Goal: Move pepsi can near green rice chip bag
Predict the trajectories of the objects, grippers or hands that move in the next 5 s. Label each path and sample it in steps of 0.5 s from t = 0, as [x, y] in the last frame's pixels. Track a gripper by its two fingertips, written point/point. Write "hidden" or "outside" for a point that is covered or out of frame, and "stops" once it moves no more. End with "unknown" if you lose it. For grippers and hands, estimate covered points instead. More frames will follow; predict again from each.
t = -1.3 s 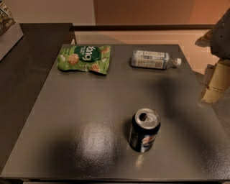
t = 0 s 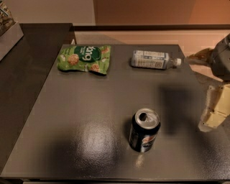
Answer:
dark blue Pepsi can: [144, 130] [144, 130] [144, 130] [144, 130] [144, 130] [141, 122] [132, 106] [121, 86] [107, 78] [98, 77] [92, 75]
robot gripper: [185, 60]/[202, 129] [169, 72]/[186, 143] [153, 83]/[171, 157] [139, 95]/[155, 163] [132, 110]/[139, 145] [129, 105]/[134, 134] [123, 89]/[124, 115] [115, 68]/[112, 94] [103, 60]/[97, 83] [94, 60]/[88, 82] [88, 59]/[83, 78]

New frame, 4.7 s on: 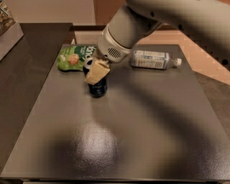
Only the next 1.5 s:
dark blue Pepsi can: [95, 77] [92, 73] [93, 71] [93, 70]
robot gripper: [91, 60]/[85, 81] [88, 57]/[83, 76] [89, 55]/[83, 73] [89, 55]/[83, 72]

